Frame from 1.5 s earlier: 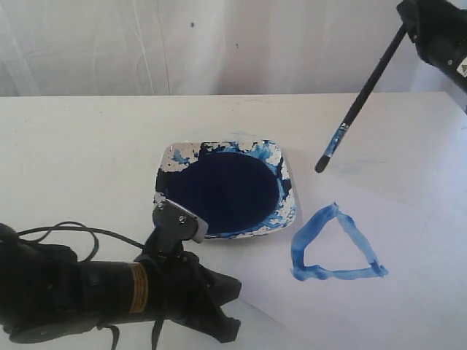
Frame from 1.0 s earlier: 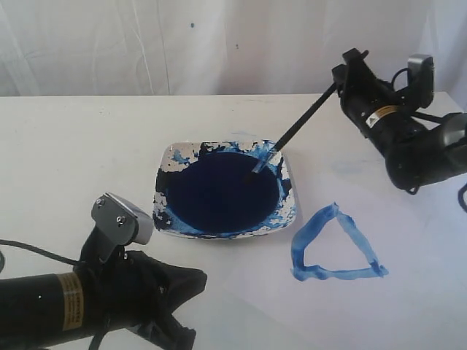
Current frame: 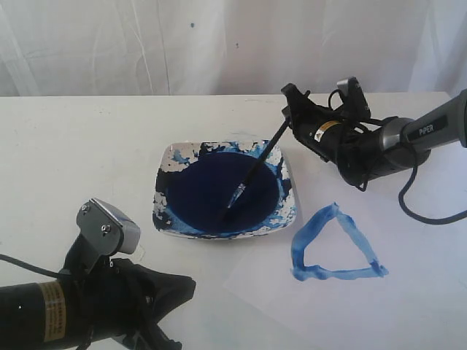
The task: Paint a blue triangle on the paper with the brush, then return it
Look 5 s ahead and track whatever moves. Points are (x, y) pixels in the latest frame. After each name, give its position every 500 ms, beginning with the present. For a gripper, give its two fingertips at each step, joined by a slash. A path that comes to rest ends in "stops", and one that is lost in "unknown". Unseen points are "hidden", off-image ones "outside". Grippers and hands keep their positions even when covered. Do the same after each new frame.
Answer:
robot's left gripper: (224, 256)/(226, 258) (224, 256)/(226, 258) (219, 246)/(221, 248) (136, 178)/(139, 179) (53, 166)/(56, 166) (48, 164)/(51, 165) outside outside outside stops
robot's right gripper: (286, 108)/(289, 114) (269, 92)/(288, 109) (271, 96)/(294, 105) (340, 101)/(349, 101) (459, 122)/(459, 122) outside outside outside outside outside outside

